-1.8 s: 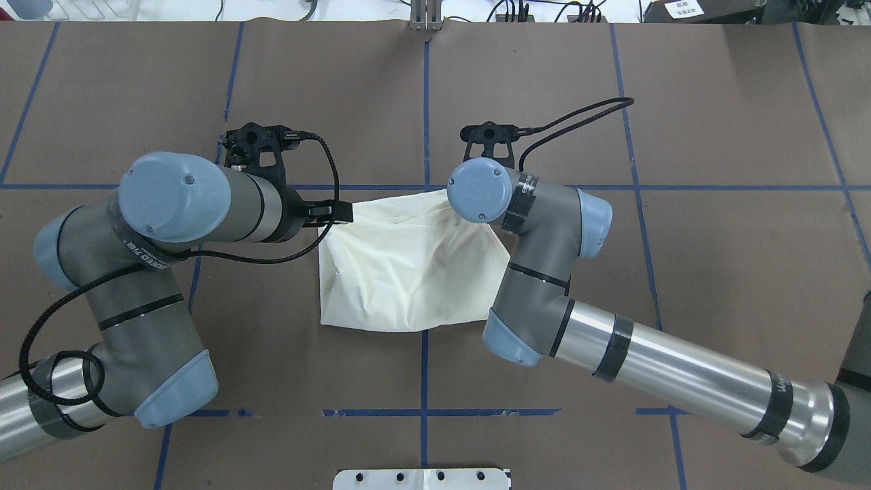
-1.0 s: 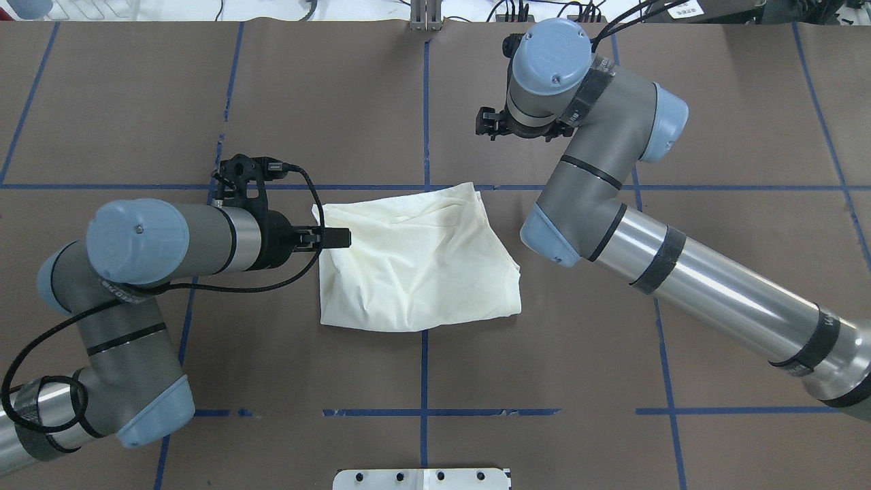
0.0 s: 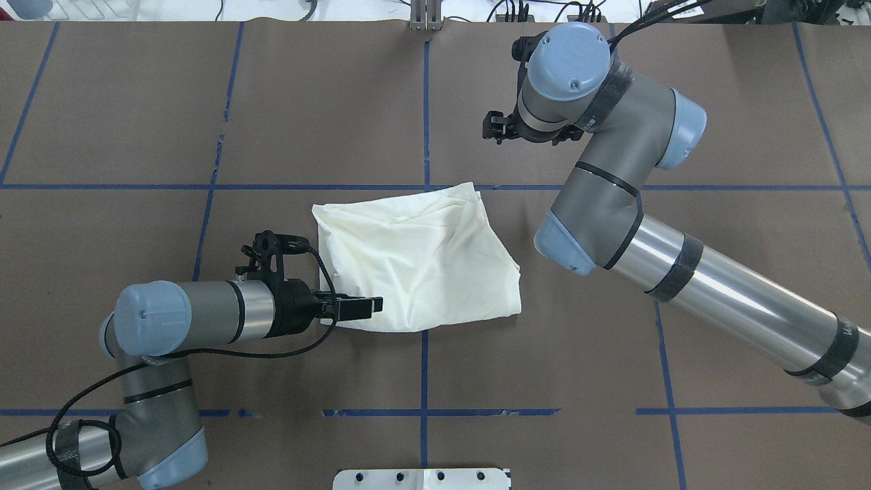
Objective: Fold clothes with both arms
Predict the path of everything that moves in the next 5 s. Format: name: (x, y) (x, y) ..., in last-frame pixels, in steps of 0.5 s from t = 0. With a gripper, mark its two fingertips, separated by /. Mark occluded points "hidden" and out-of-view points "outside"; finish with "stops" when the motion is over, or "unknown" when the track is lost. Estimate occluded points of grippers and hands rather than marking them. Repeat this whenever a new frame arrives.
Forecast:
folded white garment: (414, 263) (414, 263) (413, 264) (412, 269) (408, 280) stops
robot's left gripper: (343, 296)/(381, 304) (344, 293)/(381, 299) (345, 301)/(381, 305) (351, 341)/(385, 347) (351, 366)/(384, 374) (336, 353)/(368, 356) (364, 332)/(395, 315) (366, 347)/(397, 329) (362, 356)/(394, 340) (369, 350)/(400, 333) (344, 303)/(381, 288)

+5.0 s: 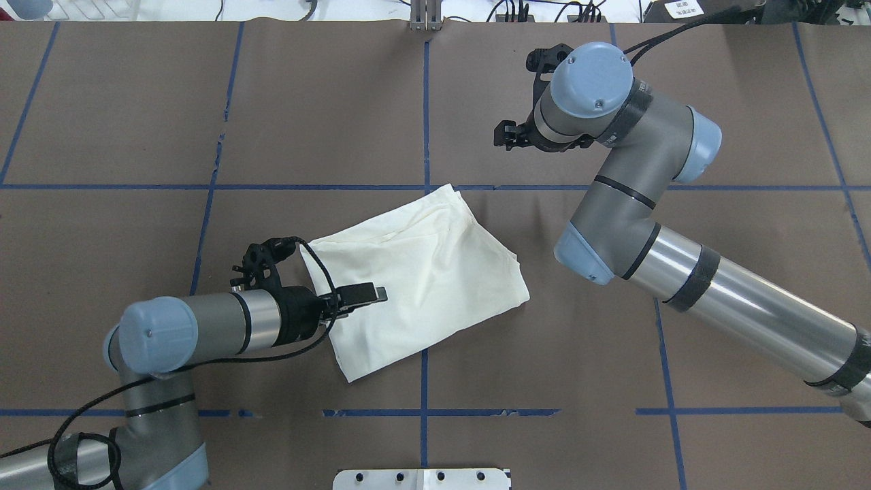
robot's left gripper: (349, 309)/(385, 294) (309, 267)/(354, 259) (288, 252)/(335, 253) (290, 246)/(337, 248) (301, 259)/(348, 264) (293, 251)/(340, 258) (268, 213)/(316, 217) (256, 167)/(305, 174) (251, 161)/(300, 168) stops
robot's right gripper: (509, 146)/(558, 147) (509, 148)/(558, 149) (508, 148)/(557, 149) (509, 149)/(558, 150) (508, 148)/(557, 149) (508, 148)/(557, 149) (505, 147)/(554, 148) (466, 154)/(516, 160) (425, 182)/(460, 190) (433, 197)/(465, 201) (434, 207)/(463, 211)

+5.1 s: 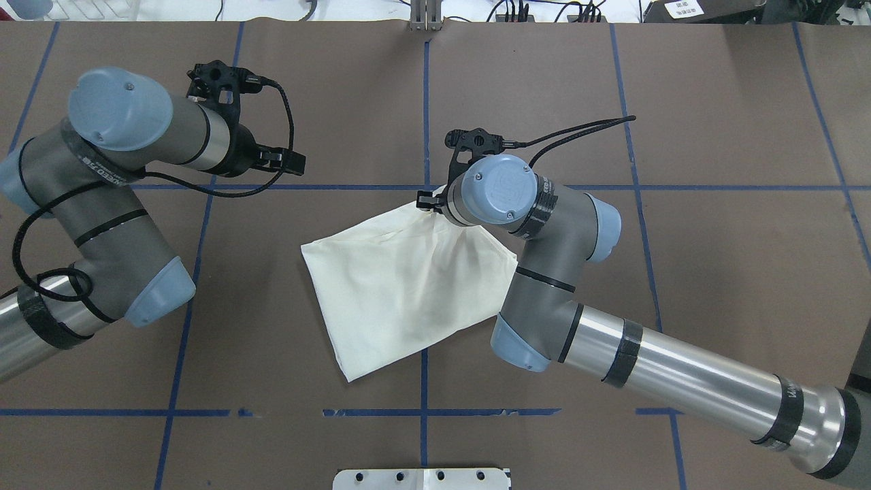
folded white garment: (408, 280) (410, 279) (423, 271) (447, 260) (453, 259) (453, 259) (453, 259) (453, 259) (449, 256) (445, 254) (441, 252)
robot's left gripper: (250, 162)/(300, 169) (251, 163)/(300, 170) (251, 162)/(300, 169) (252, 164)/(302, 170) (254, 166)/(304, 171) (288, 187)/(334, 183) (336, 189)/(368, 180) (359, 201)/(382, 195) (367, 204)/(377, 201) (360, 204)/(361, 204) (349, 203)/(349, 203)
robot's right gripper: (435, 208)/(463, 211) (462, 216)/(463, 216) (478, 210)/(478, 210) (530, 213)/(530, 213) (508, 207)/(532, 210) (520, 160)/(572, 161) (536, 152)/(588, 152) stops

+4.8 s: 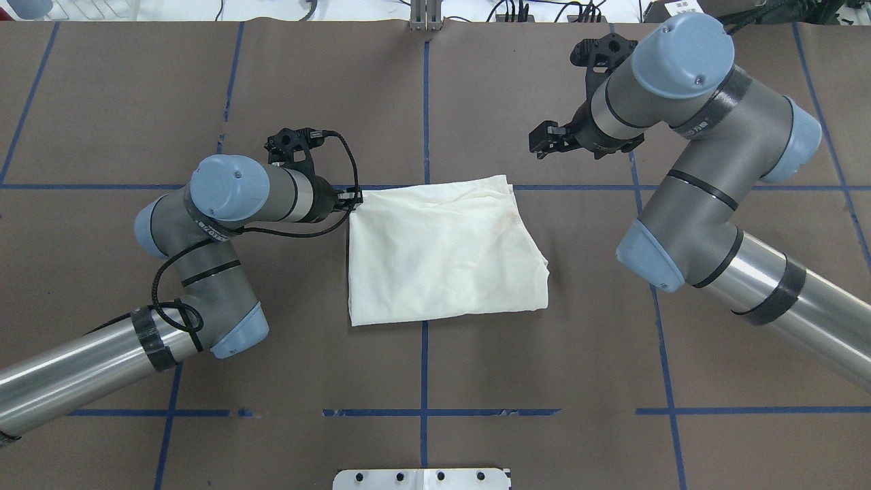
robot's left gripper: (353, 205)/(353, 205) (331, 193)/(342, 191) (237, 168)/(284, 174) (85, 132)/(136, 155) outside outside outside outside stops
robot's right gripper: (540, 154)/(592, 154) (543, 158)/(595, 157) (566, 161)/(617, 158) (705, 134)/(758, 120) outside outside outside outside outside stops

